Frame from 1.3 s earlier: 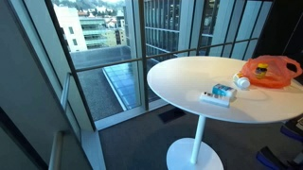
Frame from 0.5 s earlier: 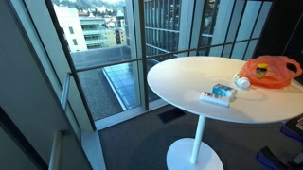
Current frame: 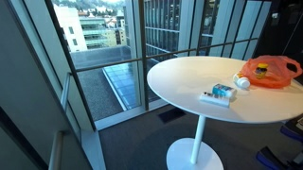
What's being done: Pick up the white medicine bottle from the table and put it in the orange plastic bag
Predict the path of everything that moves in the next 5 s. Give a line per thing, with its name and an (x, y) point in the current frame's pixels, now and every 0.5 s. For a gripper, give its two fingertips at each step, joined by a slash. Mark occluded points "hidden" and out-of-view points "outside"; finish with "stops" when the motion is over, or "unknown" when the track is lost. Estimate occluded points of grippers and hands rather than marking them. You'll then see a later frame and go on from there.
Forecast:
gripper: (294, 24)/(277, 26) (266, 41)/(249, 43) (256, 55)/(238, 57) (256, 58)/(238, 60) (255, 69)/(238, 71) (255, 76)/(238, 77) (254, 80)/(237, 81) (254, 80)/(237, 81) (254, 82)/(237, 82) (250, 84)/(237, 84) (245, 84)/(234, 85)

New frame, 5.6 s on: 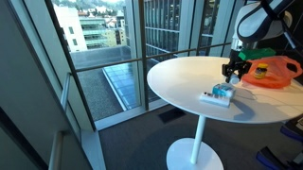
white medicine bottle: (232, 77) (235, 64) (246, 59) (256, 60) (261, 66) (261, 69) (259, 70) (256, 70) (256, 69) (258, 69) (256, 71)
gripper: (238, 80)/(228, 82) (240, 66)/(230, 68) (253, 60)/(242, 62) (265, 64)/(253, 65) (270, 69)/(258, 71) (270, 72)/(258, 73) (267, 73)/(255, 74) (263, 73)/(252, 74) (263, 72)/(252, 73) (265, 71)/(255, 73) (266, 71)/(254, 73)

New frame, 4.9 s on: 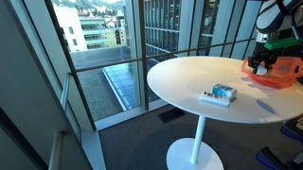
white medicine bottle: (258, 69) (251, 76) (250, 76) (250, 76) (250, 76) (250, 76) (250, 76) (250, 76) (249, 76) hidden hidden
dark bottle with yellow cap: (266, 70) (266, 71) (266, 70) (266, 70) (266, 70) (266, 70) (266, 70) (266, 70) (265, 70) (262, 70) (260, 70)
gripper: (265, 72)/(255, 73) (267, 70)/(252, 73) (261, 67)/(246, 70) (257, 63)/(243, 66) (256, 66)/(241, 68) (253, 66)/(237, 67) (251, 67)/(235, 67) (245, 70)/(238, 70) (238, 70)/(238, 70) (238, 64)/(238, 64) (244, 55)/(244, 55)

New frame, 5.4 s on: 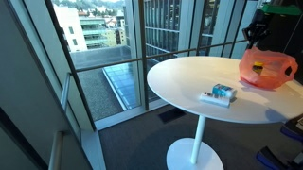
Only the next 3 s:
gripper: (249, 49)/(249, 49) (255, 44)/(252, 44) (264, 47)/(251, 46) (267, 48)/(250, 49) (264, 43)/(250, 48) (270, 33)/(256, 38) (271, 32)/(257, 37)

